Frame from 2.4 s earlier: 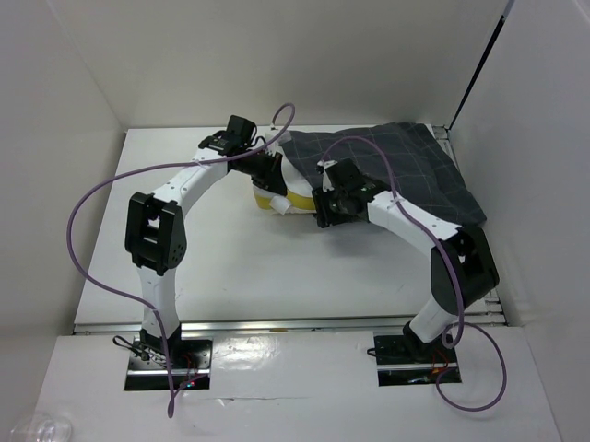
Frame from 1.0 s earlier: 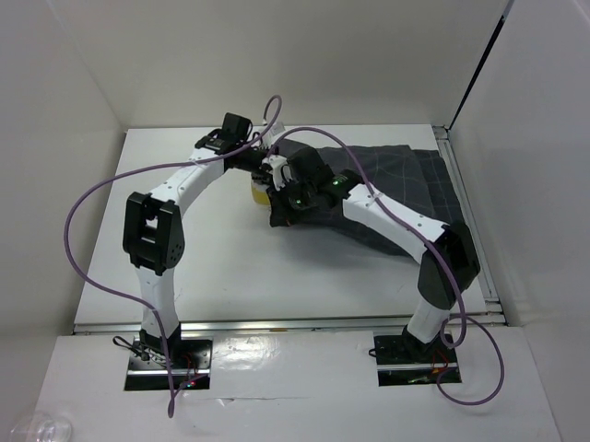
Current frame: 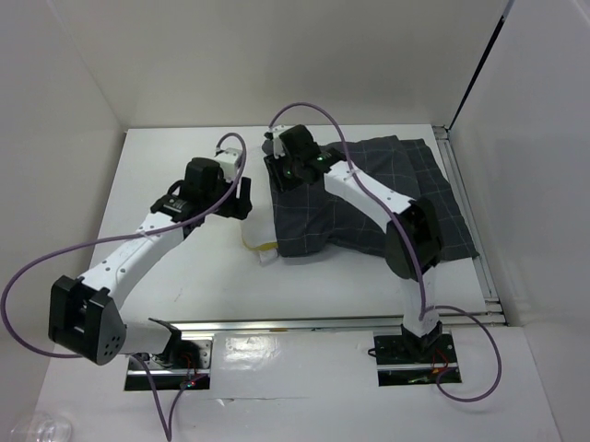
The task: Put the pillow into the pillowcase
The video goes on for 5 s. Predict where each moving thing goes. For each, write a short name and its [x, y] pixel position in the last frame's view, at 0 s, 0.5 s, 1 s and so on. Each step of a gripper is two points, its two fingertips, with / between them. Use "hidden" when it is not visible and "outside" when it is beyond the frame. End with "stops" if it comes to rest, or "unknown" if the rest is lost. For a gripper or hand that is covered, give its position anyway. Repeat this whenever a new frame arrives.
white pillow with yellow band: [324, 200] [323, 200] [323, 200] [322, 198] [319, 194] [330, 185] [341, 175] [360, 169] [374, 166] [364, 172] [357, 173]
dark checked pillowcase: [368, 200] [368, 200] [368, 199] [369, 198] [371, 195] [380, 188] [391, 180] [405, 170] [412, 168] [402, 181] [396, 191]
robot's left gripper: [228, 200]/[250, 206] [201, 211]/[224, 214] [205, 213]/[227, 215] [206, 217]/[226, 215] [218, 206]/[234, 201] [249, 207]/[258, 201] [285, 199]/[290, 194] [306, 192]/[307, 187] [330, 186]/[332, 181] [334, 187]/[336, 182] [336, 189]/[336, 189]
robot's right gripper: [273, 187]/[282, 183] [263, 176]/[272, 172] [271, 184]/[271, 184] [267, 150]/[267, 150] [297, 134]/[297, 134] [319, 114]/[319, 114] [335, 102]/[335, 102] [359, 77]/[359, 77] [351, 89]/[351, 89] [330, 104]/[330, 104] [355, 98]/[355, 98]

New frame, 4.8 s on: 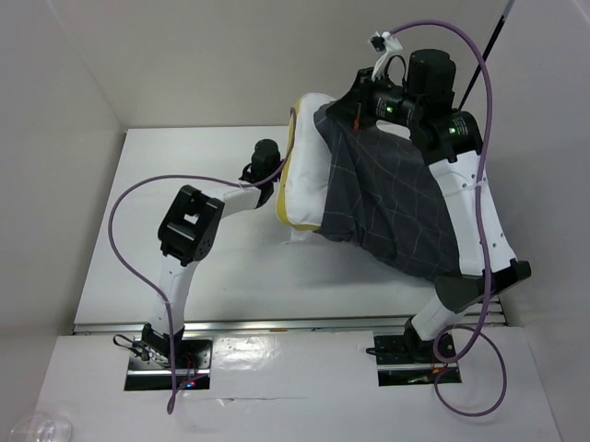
white pillow with yellow band: [355, 178] [361, 164] [353, 140] [327, 128] [296, 109] [301, 127] [295, 107] [290, 96] [302, 95] [291, 91] [285, 102]
dark checked pillowcase: [394, 192] [401, 190] [379, 173] [339, 155] [296, 127] [299, 152] [302, 126] [291, 118] [307, 114] [294, 112] [278, 138]
robot's left gripper: [338, 188]/[338, 188] [326, 167]/[326, 167] [311, 106]/[311, 106] [287, 89]/[287, 89] [266, 58]/[266, 58] [265, 110]/[265, 110] [262, 66]/[262, 66] [244, 44]/[244, 44] [245, 41]/[245, 41] [221, 17]/[221, 17] [241, 56]/[241, 56]
robot's right gripper: [328, 109]/[328, 109] [413, 93]/[413, 93] [359, 89]/[359, 89] [354, 67]/[354, 67] [370, 57]/[370, 57] [349, 85]/[349, 85] [353, 40]/[353, 40] [372, 39]/[372, 39] [371, 25]/[371, 25] [384, 3]/[384, 3] [357, 65]/[357, 65]

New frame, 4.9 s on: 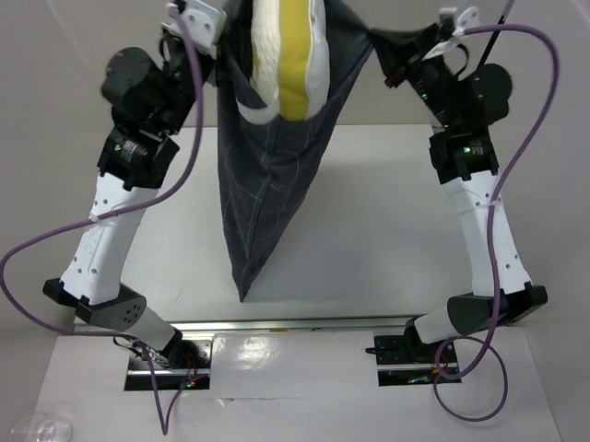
white pillow with yellow band: [280, 92] [306, 148] [294, 190] [291, 201] stops
dark checked pillowcase: [279, 127] [274, 187] [252, 206] [246, 210] stops
robot's left gripper: [223, 24]/[223, 24] [278, 105]/[278, 105] [273, 130]/[298, 142] [265, 154]/[291, 169] [251, 155]/[279, 172] [251, 153]/[279, 171] [254, 143]/[281, 161] [257, 143]/[284, 161] [259, 141]/[286, 159] stops
robot's right gripper: [370, 29]/[370, 29] [365, 104]/[381, 98] [366, 114]/[372, 110] [357, 152]/[358, 151] [353, 230]/[354, 230] [338, 226]/[344, 225] [338, 223]/[346, 222] [330, 228]/[337, 226] [328, 249]/[334, 248] [335, 243]/[341, 242] [332, 237]/[339, 234]

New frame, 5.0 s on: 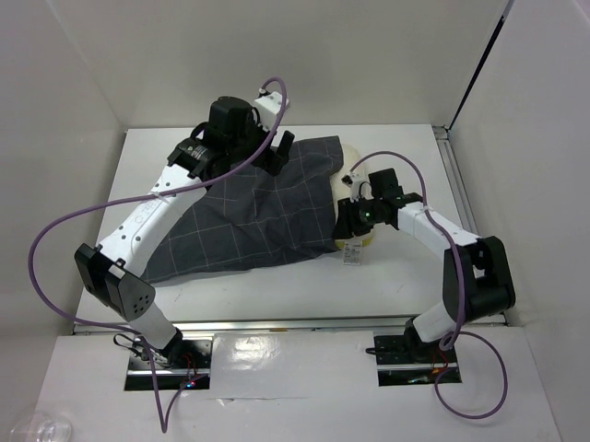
white pillow with yellow band: [291, 201] [293, 201] [298, 202] [305, 210] hidden hidden [320, 219] [315, 235] [311, 245] stops
dark checked pillowcase: [246, 210] [246, 210] [262, 218] [278, 230] [287, 233] [293, 236] [300, 240] [301, 265] [301, 280] stops
robot's left gripper: [262, 139]/[288, 158] [262, 138]/[288, 158] [264, 141]/[290, 161] [278, 147]/[302, 164] [292, 152]/[313, 159] [287, 173]/[309, 182] [289, 194]/[289, 194] [276, 228]/[276, 228] [252, 187]/[268, 207] [249, 171]/[268, 181] [251, 170]/[258, 174]
robot's right gripper: [332, 236]/[340, 234] [329, 238]/[329, 238] [363, 230]/[363, 230] [392, 245]/[392, 245] [400, 256]/[400, 256] [408, 251]/[408, 251] [413, 230]/[413, 230] [393, 205]/[393, 205] [377, 200]/[377, 200] stops

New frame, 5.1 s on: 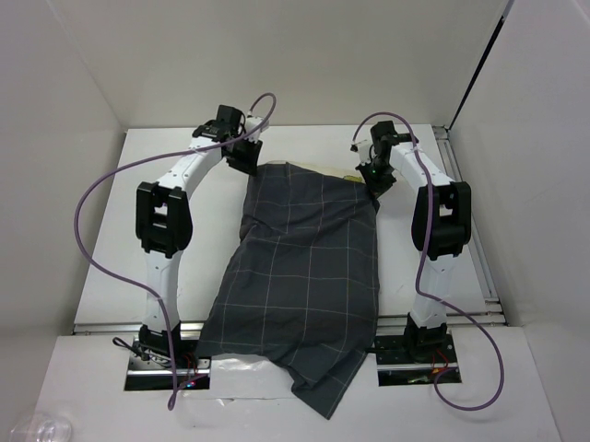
white pillow with yellow band: [310, 244] [310, 244] [310, 244] [310, 244] [310, 244] [310, 244] [302, 226] [287, 190] [288, 158] [292, 129] [296, 108]
dark checked pillowcase: [301, 278] [301, 278] [301, 278] [301, 278] [301, 278] [301, 278] [296, 263] [287, 232] [289, 199] [294, 167] [298, 135]
robot's left gripper: [250, 171]/[257, 174] [244, 171]/[260, 177] [248, 177]/[252, 178] [250, 179]/[256, 180] [244, 180]/[255, 182] [256, 189]/[256, 189] [242, 168]/[242, 168] [213, 114]/[213, 114] [190, 60]/[190, 60] [199, 60]/[199, 60] [186, 38]/[186, 38]
robot's right gripper: [372, 199]/[372, 199] [372, 199]/[372, 199] [372, 199]/[372, 199] [370, 199]/[370, 199] [369, 199]/[369, 199] [368, 199]/[368, 199] [363, 189]/[363, 189] [350, 129]/[350, 129] [368, 69]/[368, 69] [374, 68]/[374, 68] [389, 34]/[389, 34]

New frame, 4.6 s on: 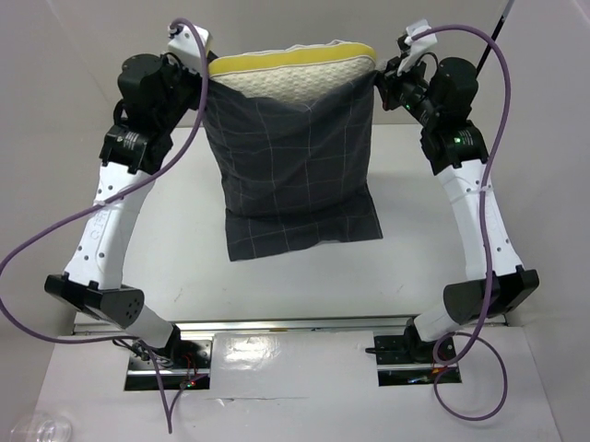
white pillow with yellow band: [293, 123] [297, 104] [299, 144] [297, 115] [297, 112] [297, 116] hidden hidden hidden hidden hidden
dark checked pillowcase: [295, 161] [299, 129] [298, 152] [295, 111] [295, 99] [299, 105] [306, 154] [303, 209] [298, 225] [295, 234] [295, 234]
robot's left gripper: [207, 73]/[207, 73] [183, 26]/[183, 26] [214, 73]/[214, 73] outside [216, 84]/[216, 84] [135, 2]/[135, 2] [126, 17]/[126, 17] [220, 98]/[220, 98] [182, 99]/[212, 104] [254, 105]/[254, 105] [278, 160]/[278, 160]
robot's right gripper: [373, 74]/[373, 74] [398, 20]/[398, 20] [374, 56]/[374, 56] outside [374, 64]/[374, 64] outside [490, 14]/[490, 14] [380, 84]/[380, 84] [362, 77]/[382, 69] [322, 146]/[322, 146] [276, 212]/[276, 212]

